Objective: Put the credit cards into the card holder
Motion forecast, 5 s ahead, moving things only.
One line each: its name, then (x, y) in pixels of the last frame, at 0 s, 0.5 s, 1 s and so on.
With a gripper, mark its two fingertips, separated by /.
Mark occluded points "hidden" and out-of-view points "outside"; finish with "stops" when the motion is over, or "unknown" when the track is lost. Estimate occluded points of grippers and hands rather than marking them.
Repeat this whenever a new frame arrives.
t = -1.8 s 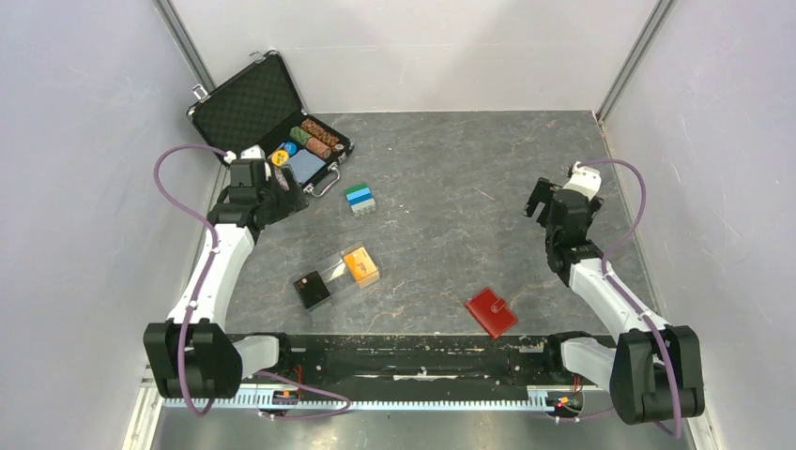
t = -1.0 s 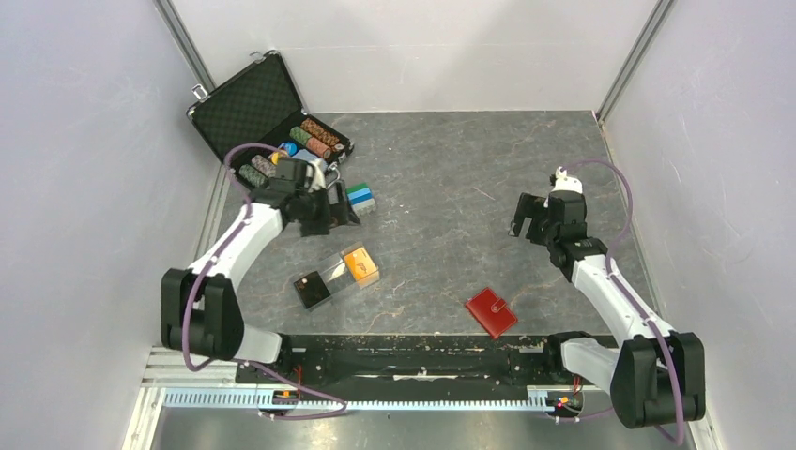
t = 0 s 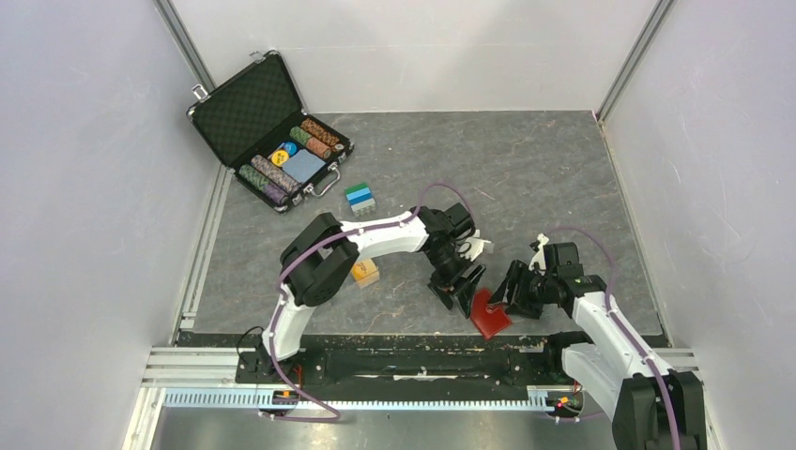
red card holder: (489, 313) (479, 311) (475, 302) (469, 297) (466, 294) (465, 261) (456, 225) (445, 211) (436, 217) (428, 228) (432, 231)
robot's left gripper: (451, 307)/(467, 315) (456, 304)/(468, 308) (445, 266)/(461, 267) (442, 281)/(457, 282) (454, 287)/(466, 285) (444, 265)/(457, 263) (419, 215)/(434, 208) (443, 213)/(446, 211) (434, 218)/(434, 218) (426, 234)/(426, 234) (429, 233)/(429, 233)
robot's right gripper: (488, 302)/(503, 310) (485, 302)/(492, 307) (481, 289)/(488, 295) (480, 292)/(488, 298) (472, 295)/(476, 300) (473, 268)/(473, 268) (467, 218)/(467, 218) (454, 214)/(454, 214) (445, 205)/(459, 210) (428, 223)/(450, 223) (440, 226)/(455, 231)

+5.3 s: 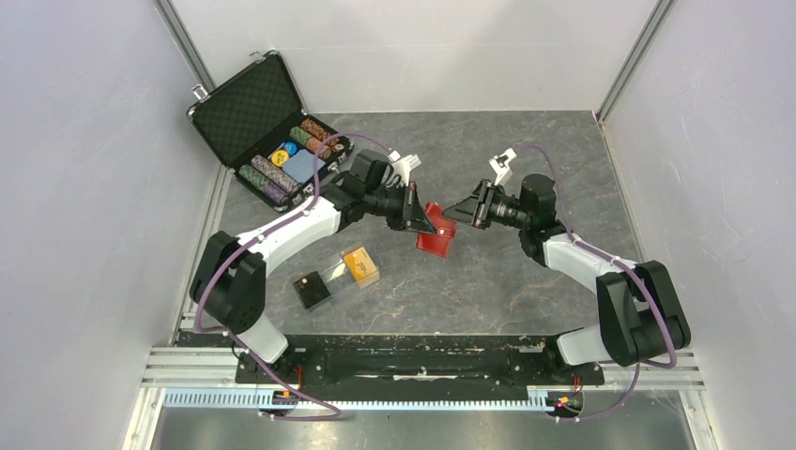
red card holder: (437, 230) (434, 221) (433, 218) (418, 217) (408, 224) (410, 228) (410, 232) stops
robot's left gripper: (435, 231)/(435, 231) (425, 229)/(433, 227) (431, 226)/(431, 226) (416, 224)/(416, 224) (409, 235)/(409, 235) (410, 237)/(410, 237) (407, 240)/(407, 240) stops
robot's right gripper: (440, 215)/(442, 215) (442, 205)/(442, 205) (443, 200)/(443, 200) (420, 211)/(440, 212) (413, 221)/(437, 222) (418, 223)/(436, 223) (420, 228)/(431, 228) (430, 244)/(433, 243) (412, 234)/(431, 235) (408, 231)/(419, 231) (420, 242)/(420, 242)

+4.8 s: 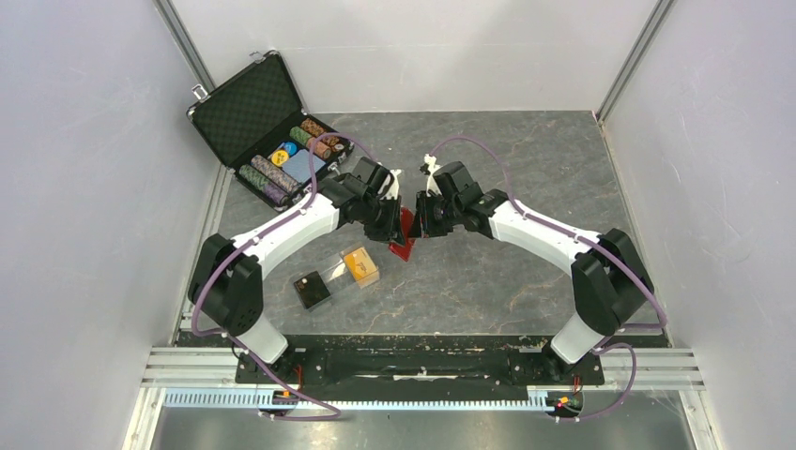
red card holder: (404, 234) (407, 231) (410, 228) (412, 224) (414, 220) (404, 222) (407, 225) (415, 230) (418, 231) stops
robot's left gripper: (402, 242)/(402, 242) (402, 240)/(402, 240) (407, 236)/(407, 236) (411, 236)/(411, 236) (406, 230)/(417, 231) (378, 204)/(407, 209) (378, 205)/(399, 225) (384, 203)/(399, 229) (371, 188)/(387, 213) (414, 203)/(424, 230) (417, 201)/(426, 227)
robot's right gripper: (411, 234)/(414, 234) (434, 244)/(440, 244) (425, 237)/(440, 238) (427, 239)/(427, 239) (430, 225)/(430, 225) (422, 213)/(422, 213) (418, 218)/(418, 218) (420, 217)/(420, 217) (424, 215)/(424, 215) (419, 218)/(419, 218) (416, 211)/(416, 211)

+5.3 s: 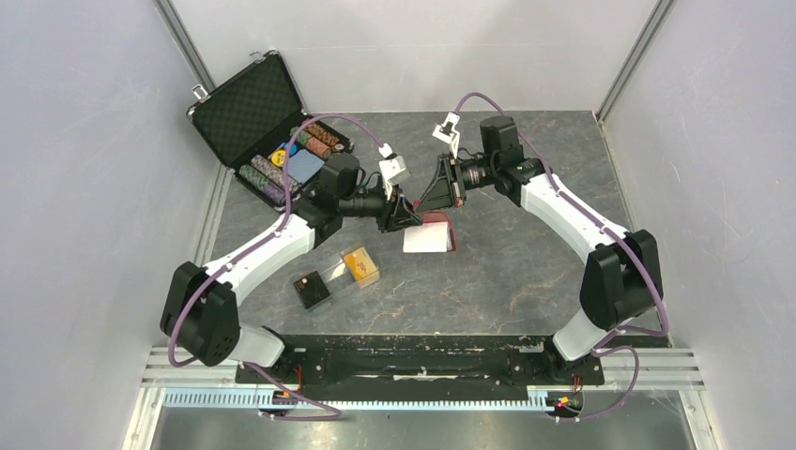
red card holder: (429, 231) (425, 235) (423, 236) (425, 217) (427, 198) (425, 195) (423, 199) (422, 202) stops
robot's left gripper: (420, 215)/(422, 220) (414, 227)/(414, 227) (415, 223)/(415, 223) (387, 190)/(408, 210) (387, 207)/(405, 206) (403, 207)/(412, 204) (405, 196)/(413, 194) (396, 208)/(409, 206) (402, 208)/(412, 208) (404, 207)/(415, 206) (401, 202)/(413, 201)
robot's right gripper: (416, 210)/(416, 210) (424, 201)/(429, 191) (421, 218)/(423, 209) (427, 203)/(427, 203) (431, 179)/(431, 179) (430, 176)/(430, 176) (429, 181)/(429, 181) (428, 184)/(428, 184) stops

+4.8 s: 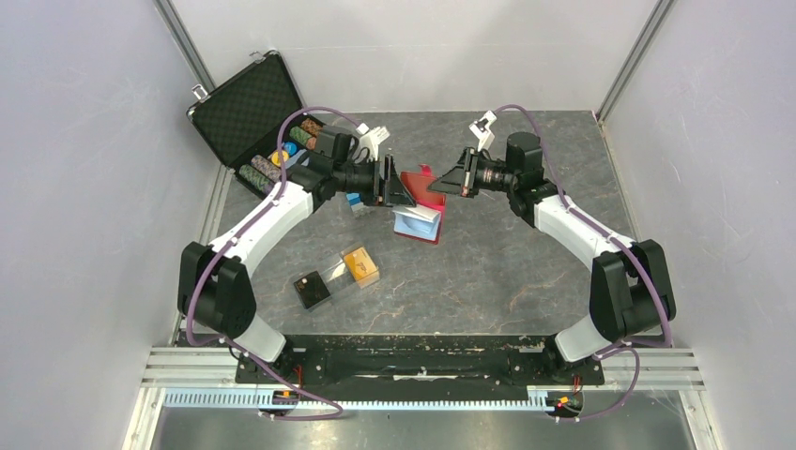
robot's left gripper: (404, 204)/(415, 203) (401, 205)/(413, 205) (401, 203)/(414, 203) (404, 222)/(415, 222) (408, 225)/(416, 225) (401, 221)/(412, 222) (407, 210)/(413, 212) (408, 202)/(417, 203) (414, 188)/(422, 188) (413, 191)/(417, 192) (399, 197)/(413, 201)

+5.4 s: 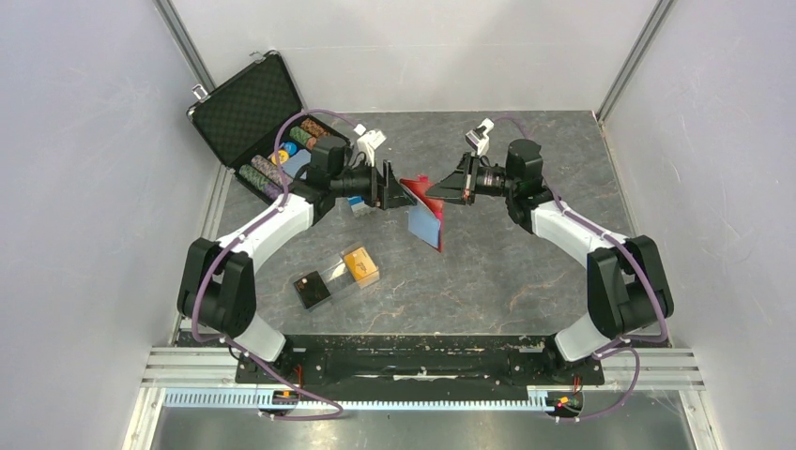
red card holder: (424, 214) (422, 218) (419, 223) (412, 224) (409, 235) (418, 230) (433, 236) (460, 251) (479, 256) stops
robot's left gripper: (403, 196)/(416, 201) (403, 197)/(411, 201) (407, 202)/(407, 202) (403, 205)/(403, 205) (402, 215)/(402, 215) (400, 213)/(404, 214) (371, 191)/(392, 196) (371, 196)/(392, 200) (372, 206)/(392, 210) (362, 217)/(387, 220) (343, 238)/(372, 234)
robot's right gripper: (425, 196)/(425, 196) (423, 204)/(423, 204) (423, 201)/(423, 201) (436, 189)/(441, 193) (425, 211)/(431, 208) (416, 215)/(416, 215) (445, 218)/(445, 218) (478, 235)/(478, 235) (492, 243)/(506, 256) (502, 227)/(530, 239) (439, 207)/(467, 205)

